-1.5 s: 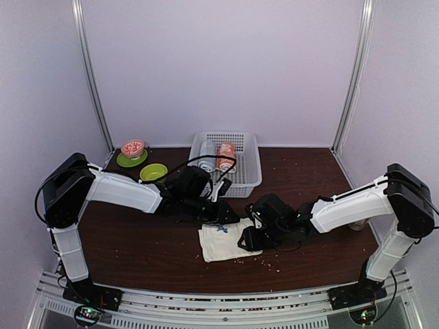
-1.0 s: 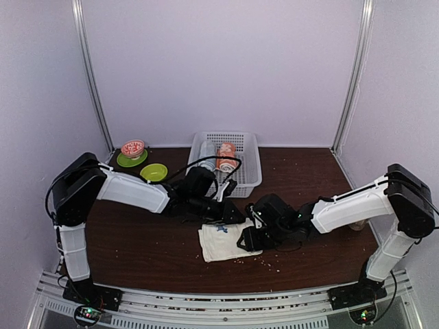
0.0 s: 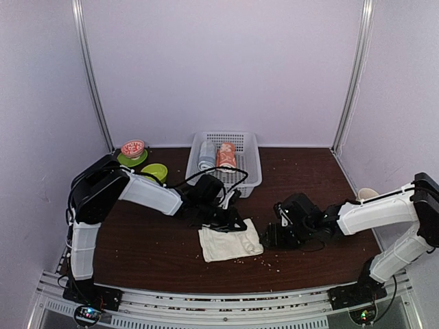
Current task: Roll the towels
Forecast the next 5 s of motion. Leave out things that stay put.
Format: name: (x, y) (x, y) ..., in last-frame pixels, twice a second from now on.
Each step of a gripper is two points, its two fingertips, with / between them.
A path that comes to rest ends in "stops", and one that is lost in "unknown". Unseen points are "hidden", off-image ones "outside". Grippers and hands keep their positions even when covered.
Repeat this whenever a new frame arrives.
robot's left gripper: (244, 229)/(246, 229) (241, 231)/(243, 231) (232, 232)/(237, 231) (227, 235)/(231, 234) (219, 237)/(221, 236) (213, 236)/(215, 236) (215, 236)/(217, 236) (215, 236)/(217, 236) (209, 233)/(211, 232) (222, 225)/(224, 225) (225, 228)/(227, 228)
robot's right gripper: (259, 242)/(273, 243) (248, 240)/(255, 242) (256, 235)/(257, 235) (251, 233)/(253, 232) (250, 234)/(252, 233) (252, 232)/(254, 232) (243, 234)/(245, 233) (225, 242)/(235, 239) (216, 247)/(232, 243) (212, 248)/(229, 243) (215, 248)/(233, 242)

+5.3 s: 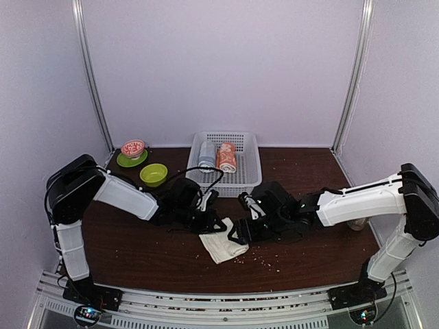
white towel: (224, 241) (223, 241) (221, 241) (220, 243) (220, 244) (220, 245) (220, 245) (215, 245) (208, 245) (203, 244) (201, 243)
robot's left gripper: (224, 229)/(225, 229) (219, 233)/(220, 232) (214, 235)/(215, 234) (211, 227)/(213, 227) (215, 233)/(216, 233) (214, 237)/(215, 236) (215, 236)/(216, 236) (210, 237)/(212, 237) (205, 240)/(207, 239) (190, 234)/(194, 234) (186, 244)/(187, 244)
robot's right gripper: (229, 237)/(246, 234) (229, 237)/(244, 240) (227, 237)/(230, 237) (230, 243)/(233, 241) (227, 244)/(230, 242) (224, 233)/(237, 229) (234, 238)/(247, 237) (222, 239)/(235, 238) (215, 241)/(230, 240) (210, 240)/(225, 239) (209, 240)/(224, 239)

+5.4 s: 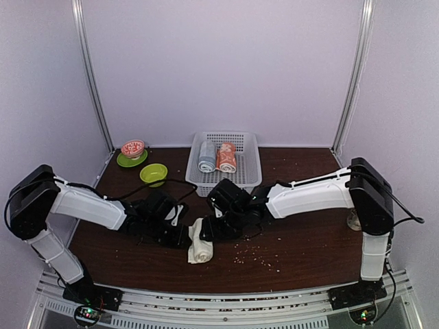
white towel: (200, 242) (196, 242) (195, 242) (195, 242) (196, 243) (191, 243) (212, 219) (246, 188) (272, 168) (273, 168) (268, 172)
white perforated plastic basket: (224, 164) (224, 164) (224, 164) (224, 164) (224, 164) (224, 164) (224, 164) (224, 164) (225, 164) (229, 170) (232, 186)
rolled light blue towel: (207, 157) (207, 157) (207, 157) (207, 157) (207, 157) (207, 157) (207, 157) (207, 157) (207, 157) (216, 161) (221, 175)
rolled orange patterned towel: (226, 158) (226, 158) (226, 158) (226, 158) (226, 158) (226, 158) (226, 158) (226, 158) (227, 158) (238, 167) (244, 185)
robot's left gripper: (190, 243)/(191, 243) (188, 247)/(189, 247) (179, 233)/(181, 233) (193, 231)/(195, 231) (196, 231)/(197, 231) (191, 233)/(191, 233) (175, 218)/(178, 217) (174, 176)/(193, 169) (189, 179)/(200, 176) (194, 181)/(196, 181) (197, 197)/(199, 197)
robot's right gripper: (201, 237)/(217, 236) (193, 239)/(211, 238) (192, 242)/(210, 241) (192, 242)/(209, 241) (190, 240)/(208, 243) (188, 242)/(198, 245) (204, 235)/(209, 236) (263, 169)/(268, 170) (271, 166)/(276, 167) stops

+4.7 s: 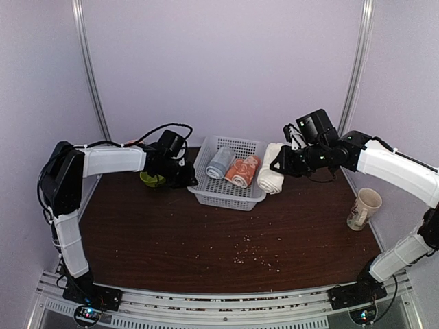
white towel: (272, 169) (266, 174) (262, 187) (258, 196) (253, 201) (240, 202) (241, 191) (253, 178) (258, 204) (256, 209) (250, 202)
white perforated plastic basket: (231, 173) (233, 194) (234, 204) (235, 205) (235, 205) (235, 205) (234, 205) (233, 205) (234, 205) (238, 206) (239, 204)
rolled light blue towel: (220, 162) (221, 182) (222, 192) (222, 193) (222, 193) (220, 193) (218, 193) (217, 193) (219, 193) (224, 193) (220, 189)
rolled orange patterned towel: (244, 171) (245, 192) (245, 202) (244, 203) (243, 203) (242, 203) (241, 203) (240, 203) (239, 202) (240, 202) (235, 195)
robot's left gripper: (195, 185)/(197, 184) (196, 210)/(199, 209) (187, 231)/(198, 227) (175, 211)/(195, 207) (192, 213)/(202, 212) (195, 218)/(201, 217) (194, 218)/(200, 217) (194, 218)/(200, 217) (197, 217)/(201, 217) (201, 217)/(204, 216) (203, 215)/(206, 215)
robot's right gripper: (272, 166)/(276, 168) (267, 169)/(272, 170) (257, 187)/(262, 188) (260, 190)/(265, 190) (258, 202)/(263, 202) (238, 198)/(243, 198) (225, 189)/(229, 191) (255, 174)/(260, 175) (259, 203)/(264, 204) (255, 208)/(260, 209) (246, 201)/(251, 201)

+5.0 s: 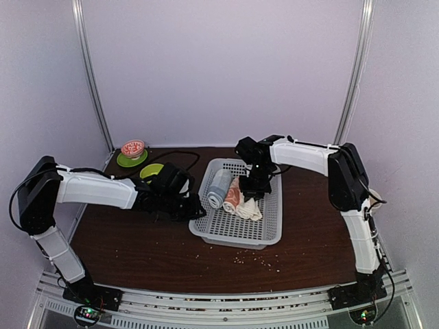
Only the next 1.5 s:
white towel: (250, 202) (256, 196) (264, 197) (264, 197)
rolled orange patterned towel: (235, 195) (239, 195) (243, 195) (244, 195)
robot's right gripper: (246, 201)/(251, 201) (256, 192)/(261, 192) (264, 195)/(269, 195) (256, 191)/(274, 193)

